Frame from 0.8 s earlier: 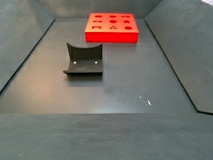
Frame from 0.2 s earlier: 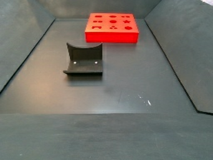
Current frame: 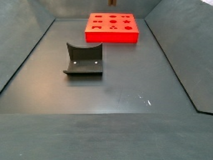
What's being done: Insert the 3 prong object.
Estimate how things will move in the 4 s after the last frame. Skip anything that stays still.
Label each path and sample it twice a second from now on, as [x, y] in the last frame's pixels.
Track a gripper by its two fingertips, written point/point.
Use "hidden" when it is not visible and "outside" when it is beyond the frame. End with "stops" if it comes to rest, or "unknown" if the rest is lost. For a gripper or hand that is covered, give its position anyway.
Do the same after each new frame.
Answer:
brown three-prong peg: [112, 2] [117, 7] [118, 11] [116, 12] [114, 13] [113, 13] [112, 15] [113, 20] [113, 22]
robot gripper: outside [111, 2]/[122, 1] [112, 9]/[124, 8] [110, 11]/[121, 10] [107, 12]/[119, 12] [107, 12]/[119, 12] [106, 14]/[118, 14] [107, 22]/[119, 22] [108, 25]/[119, 25]

